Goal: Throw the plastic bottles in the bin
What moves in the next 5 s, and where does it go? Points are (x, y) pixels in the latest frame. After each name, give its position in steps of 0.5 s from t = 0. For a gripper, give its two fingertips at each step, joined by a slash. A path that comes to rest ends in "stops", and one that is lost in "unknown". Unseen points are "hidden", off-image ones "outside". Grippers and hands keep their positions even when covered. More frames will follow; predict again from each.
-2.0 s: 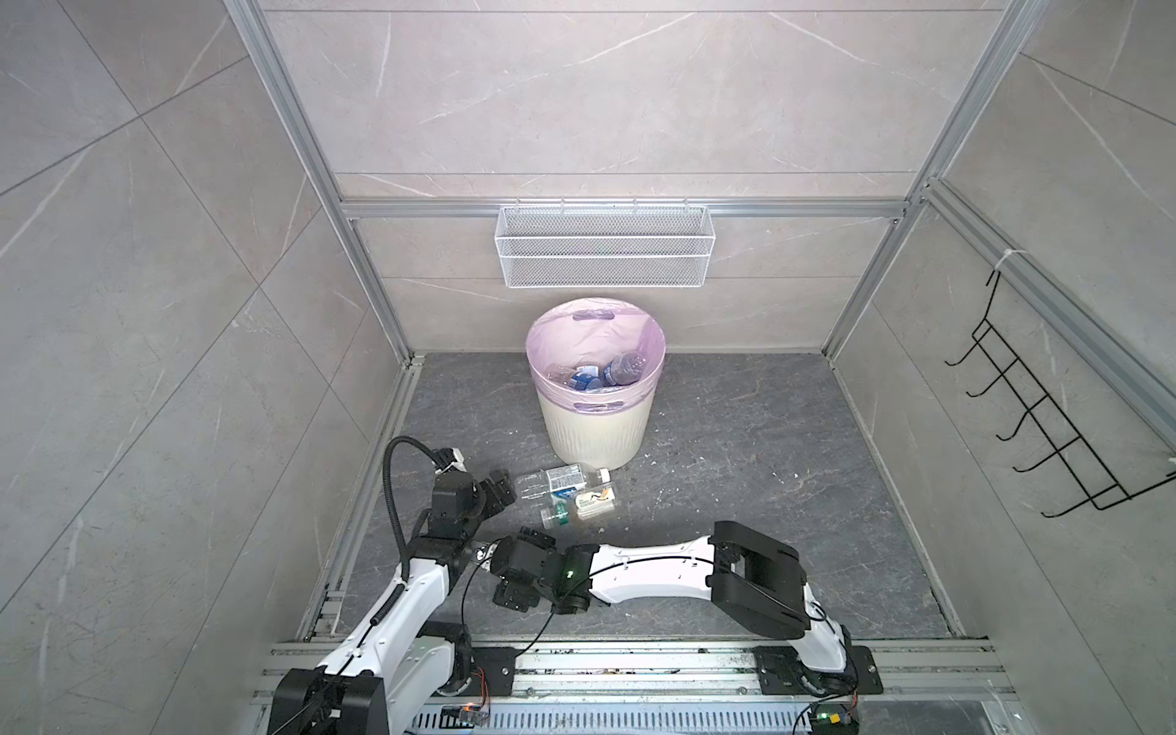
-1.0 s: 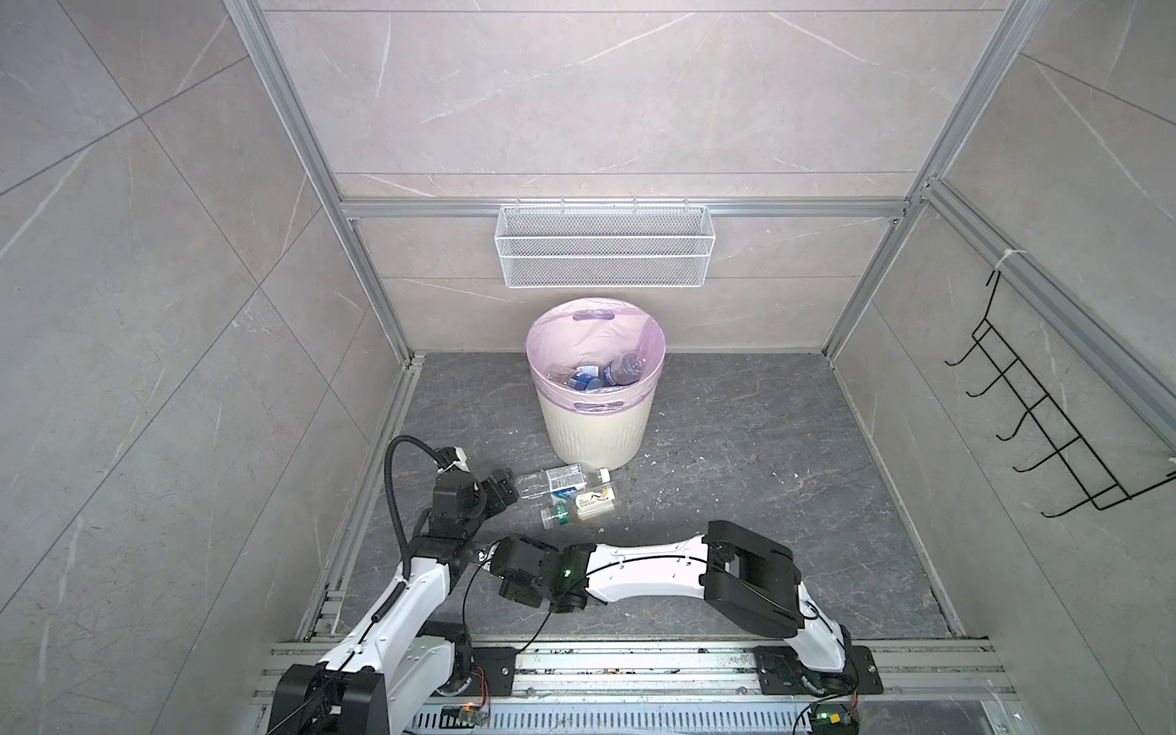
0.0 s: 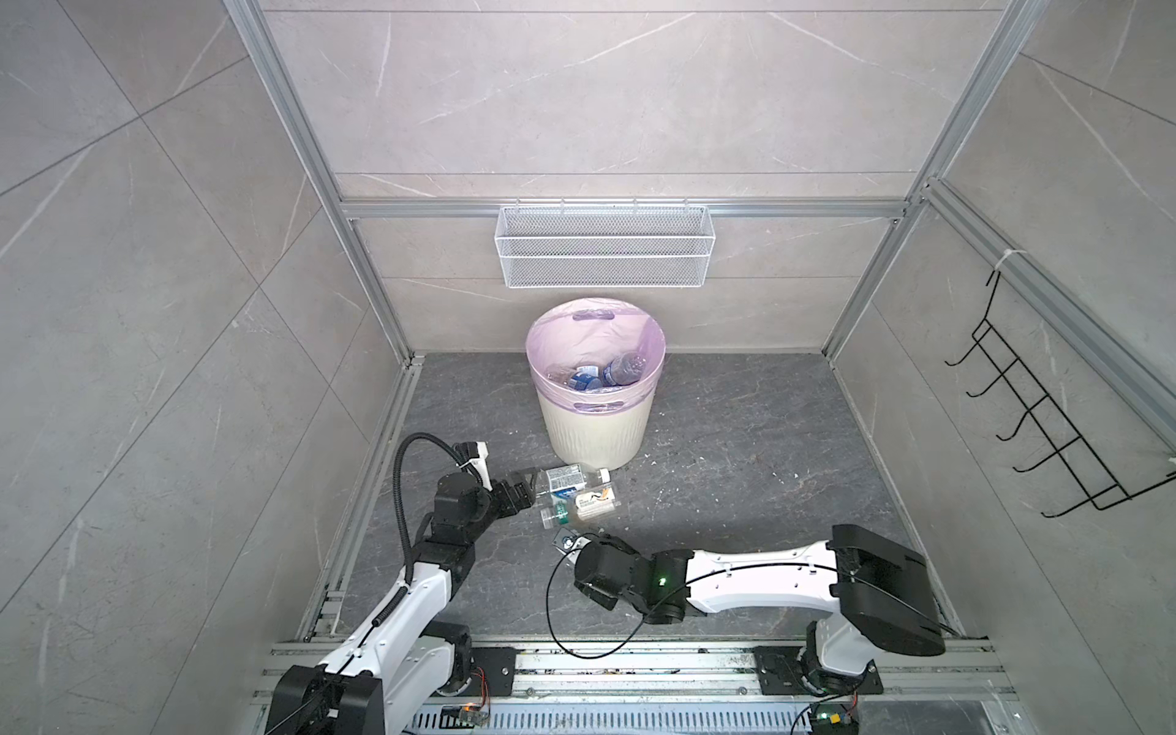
clear bottle with blue label: (570, 548) (614, 535) (647, 521) (674, 505) (663, 459) (611, 374) (589, 370) stops
left gripper: (535, 502)/(527, 476) (548, 507)/(544, 480) (555, 512)/(556, 481) (560, 518)/(562, 489) (560, 518)/(566, 487) (560, 518)/(567, 487) (559, 518)/(563, 490) (557, 518)/(561, 488) (559, 522)/(566, 489) (564, 525)/(571, 492) (570, 529)/(579, 494)
right gripper: (568, 562)/(588, 540) (610, 555)/(634, 533) (641, 543)/(669, 524) (654, 520)/(691, 511) (638, 470)/(680, 463) (602, 337)/(622, 316) (632, 341)/(632, 304) (663, 406)/(658, 369) (688, 463)/(679, 421) (697, 505)/(690, 464) (702, 522)/(696, 481)

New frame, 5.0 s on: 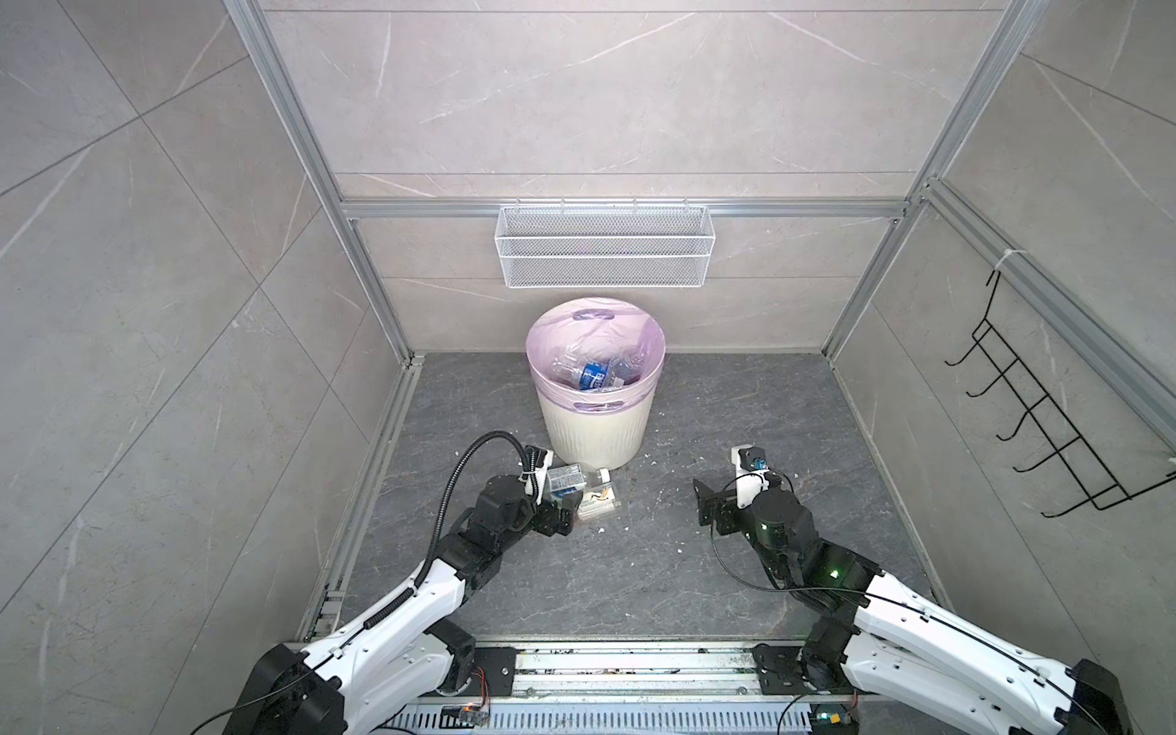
left gripper: (570, 529)/(579, 494) (590, 537)/(601, 503) (599, 535)/(612, 505) (599, 538)/(612, 510) (600, 540)/(614, 512) (606, 549)/(623, 520) stops

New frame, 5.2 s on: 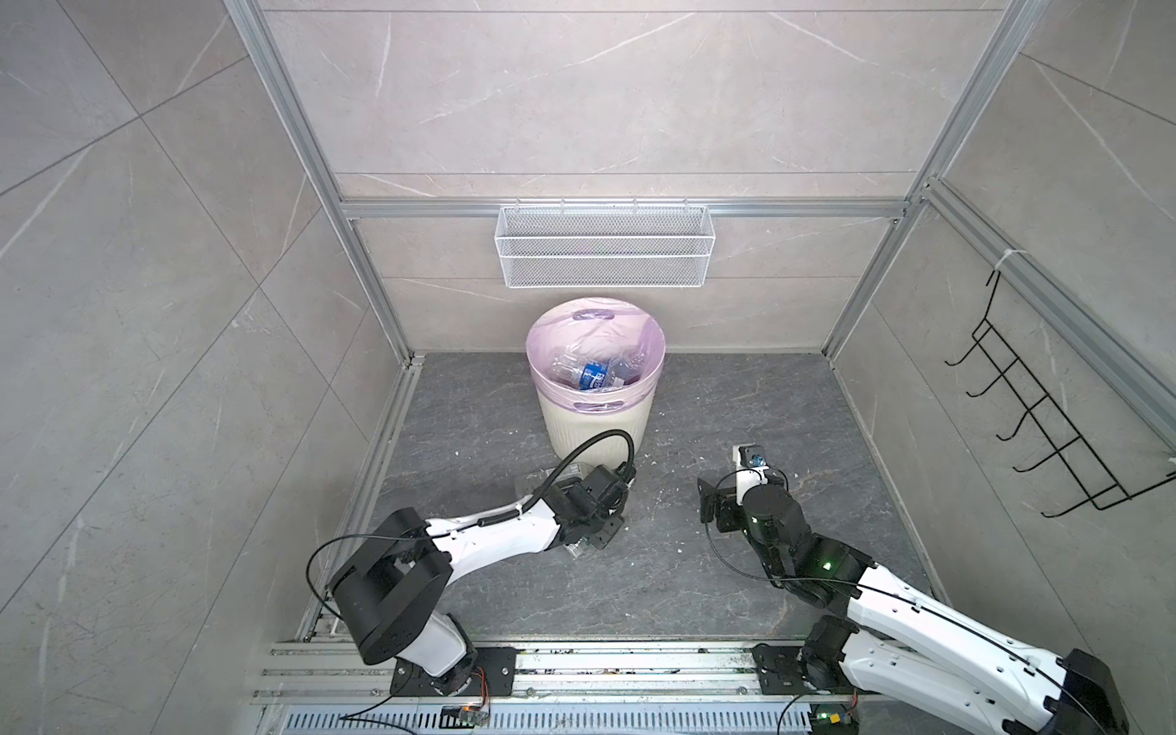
green-capped bottle with cream label: (595, 520) (588, 518) (564, 502) (561, 457) (579, 383) (579, 360) (583, 361) stops
left gripper: (603, 546)/(623, 518) (594, 542)/(579, 509) (570, 527)/(546, 509) (568, 483)/(541, 468) (592, 389)/(571, 369) (587, 355)/(588, 323) (577, 405)/(577, 376) (567, 455)/(566, 429) (562, 490)/(559, 465) stops

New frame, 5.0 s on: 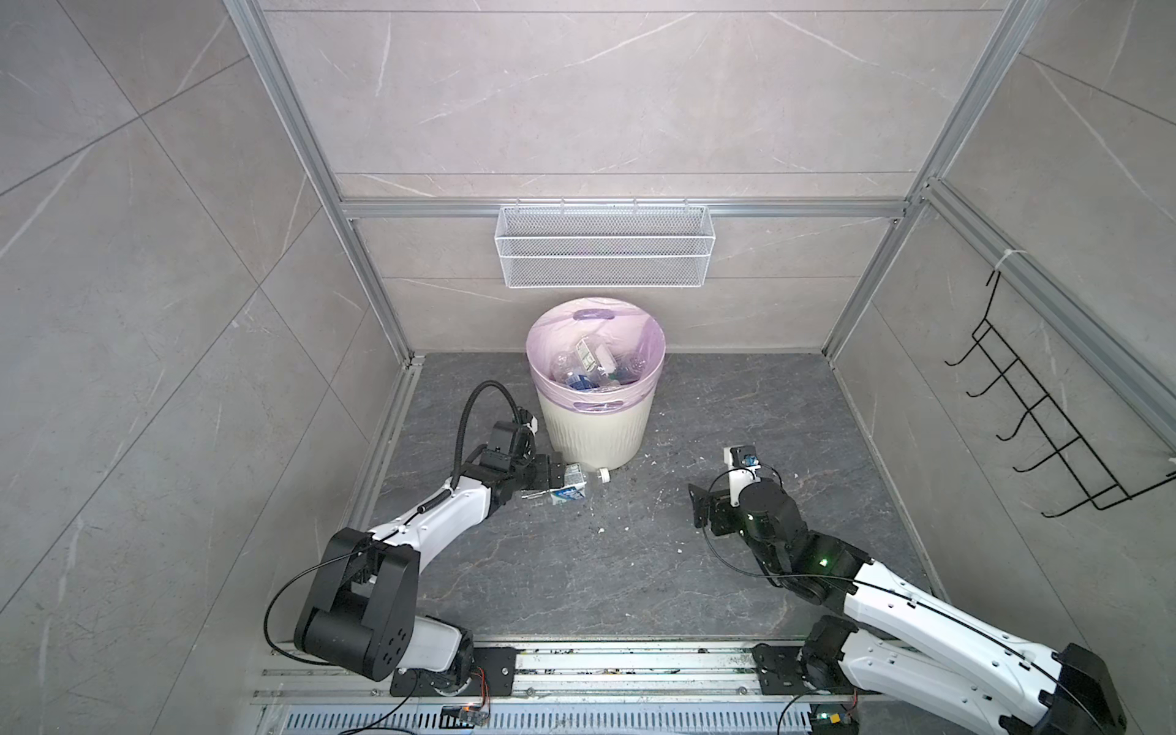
clear bottle with white cap: (559, 483) (564, 485) (572, 488) (579, 491) (586, 493) (584, 498) (576, 504) (562, 498) (547, 484) (558, 434) (584, 364)
left gripper: (564, 485)/(559, 459) (566, 492)/(564, 465) (574, 500)/(573, 470) (581, 508)/(581, 476) (592, 520)/(588, 485) (591, 529)/(578, 492) (583, 532)/(562, 502) (568, 526)/(544, 508) (554, 515)/(528, 501) (567, 469)/(538, 455) (588, 392)/(569, 371)

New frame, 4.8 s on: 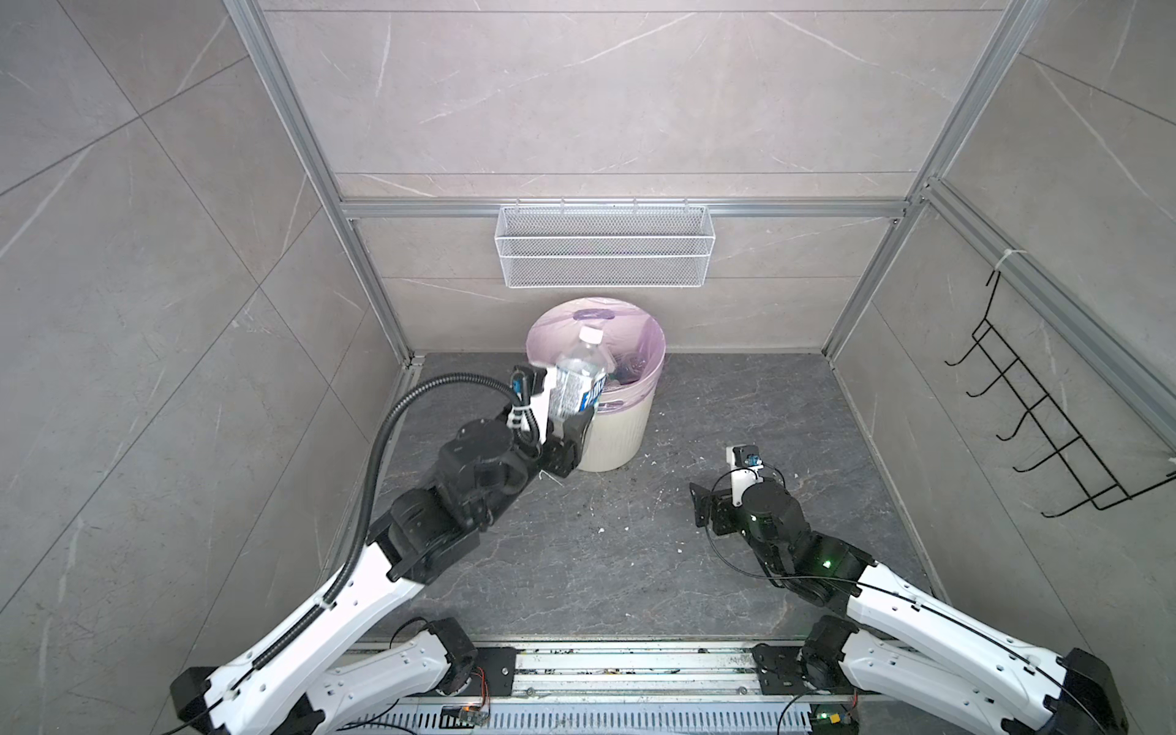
clear bottle with white cap: (579, 379) (593, 343) (597, 372) stops
left gripper: (588, 419)/(557, 404) (588, 352)/(587, 320) (562, 376)/(572, 334) (542, 415)/(548, 377) (526, 452)/(526, 421) (508, 473)/(502, 443) (504, 499)/(496, 466) (500, 502)/(494, 470) (498, 494)/(494, 466) stops
right gripper: (698, 524)/(691, 483) (700, 524)/(692, 483) (699, 524)/(691, 483) (693, 512)/(687, 473) (687, 498)/(682, 461) (692, 474)/(690, 439) (706, 478)/(704, 442) (713, 493)/(711, 456) (716, 494)/(712, 456) (723, 488)/(723, 452) (725, 484)/(727, 452)

